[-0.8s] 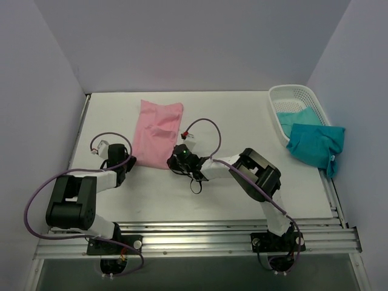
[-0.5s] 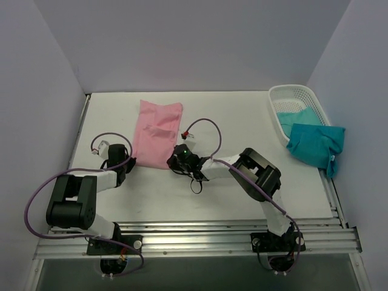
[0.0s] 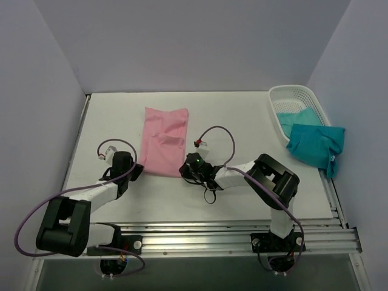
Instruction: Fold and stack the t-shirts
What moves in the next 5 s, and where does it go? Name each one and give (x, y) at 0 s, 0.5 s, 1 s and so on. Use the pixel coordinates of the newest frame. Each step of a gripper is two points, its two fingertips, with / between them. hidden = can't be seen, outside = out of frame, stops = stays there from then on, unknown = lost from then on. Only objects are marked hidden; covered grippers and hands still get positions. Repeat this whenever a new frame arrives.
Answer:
pink t-shirt: (164, 142) (168, 153) (167, 147) (169, 136) (171, 125) (172, 120) (172, 120) (172, 120) (172, 120) (172, 119) (149, 111)
robot's left gripper: (142, 166)/(142, 166) (146, 176)/(146, 176) (144, 164)/(145, 164) (148, 143)/(148, 143) (148, 131)/(148, 131) (155, 88)/(163, 77) (141, 76)/(150, 65) (138, 122)/(150, 108) (165, 148)/(174, 134) (178, 135)/(182, 121) (152, 122)/(152, 122)
robot's right gripper: (180, 170)/(180, 170) (186, 180)/(186, 180) (184, 165)/(184, 165) (183, 145)/(183, 145) (183, 135)/(183, 135) (197, 83)/(211, 92) (192, 83)/(208, 90) (202, 120)/(222, 127) (218, 140)/(239, 149) (221, 140)/(242, 149) (223, 141)/(244, 150)

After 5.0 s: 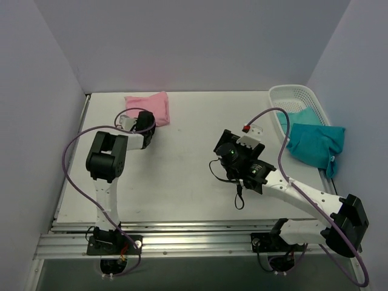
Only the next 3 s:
pink t-shirt: (148, 110) (109, 111) (99, 111) stops
robot's left gripper: (152, 122)/(152, 122) (116, 123)/(116, 123) (101, 120)/(108, 105) (81, 107)/(95, 91) (87, 149)/(104, 135) (80, 149)/(97, 134) (82, 150)/(98, 135)
robot's right gripper: (223, 141)/(244, 150) (222, 142)/(243, 150) (220, 142)/(241, 151) (216, 145)/(237, 153) (206, 147)/(228, 152) (203, 150)/(226, 153) (202, 151)/(225, 154)

